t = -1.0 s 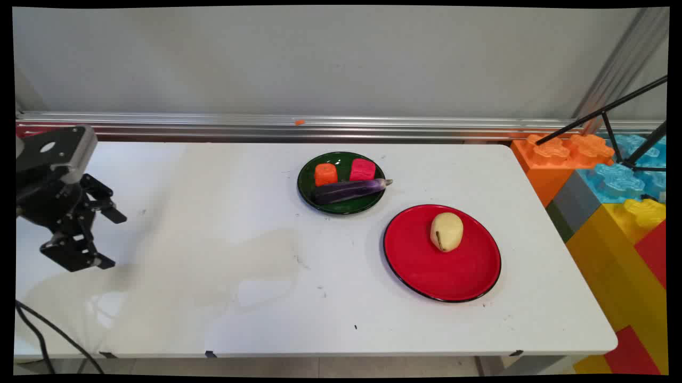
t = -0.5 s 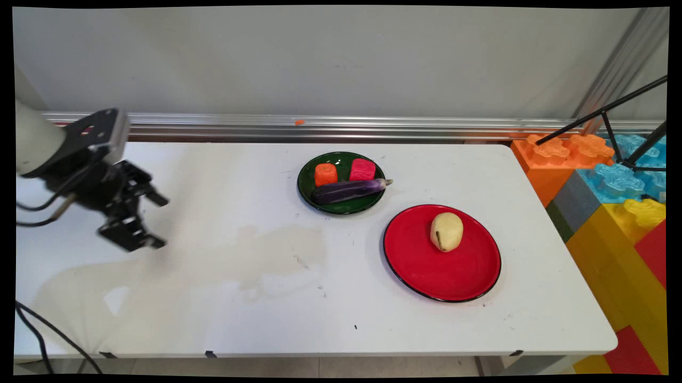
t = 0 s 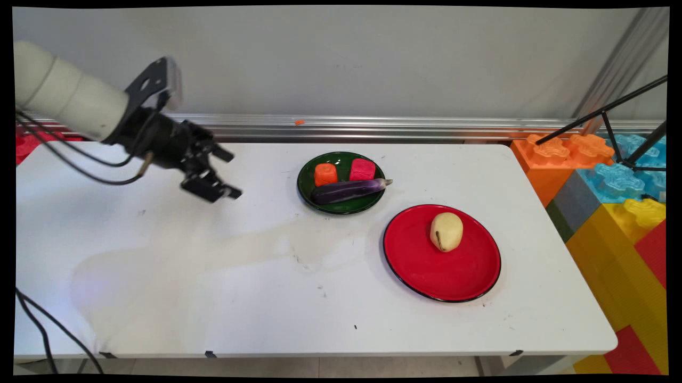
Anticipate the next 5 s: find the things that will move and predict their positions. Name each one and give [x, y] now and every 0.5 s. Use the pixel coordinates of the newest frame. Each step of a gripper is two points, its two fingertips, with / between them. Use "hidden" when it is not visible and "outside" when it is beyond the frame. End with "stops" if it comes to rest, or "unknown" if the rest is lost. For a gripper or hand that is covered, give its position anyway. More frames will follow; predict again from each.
purple eggplant: [348, 190] [348, 190] [348, 190] [348, 190] [348, 190] [348, 190] [349, 190] [351, 190] [353, 189] [358, 179] [360, 173]
black robot gripper: [232, 157]/[240, 195] [271, 144]/[286, 178] [298, 154]/[311, 186] [316, 166]/[328, 195] [328, 172]/[339, 201] [336, 180]/[345, 209] [339, 184]/[347, 210] [340, 186]/[345, 201] [342, 184]/[347, 199] [345, 174]/[350, 190] [344, 169]/[350, 185]

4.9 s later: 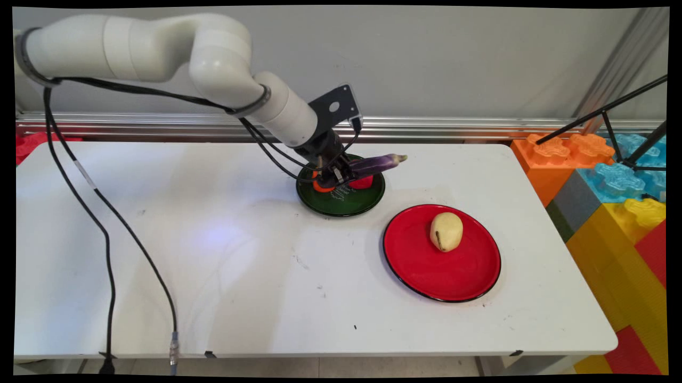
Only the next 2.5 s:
purple eggplant: [360, 169] [356, 184] [329, 205] [319, 222] [313, 236] [314, 242]
black robot gripper: [345, 165]/[352, 181] [338, 180]/[345, 197] [313, 200]/[321, 219] [305, 217]/[312, 235] [300, 231]/[307, 248] [302, 237]/[308, 254]

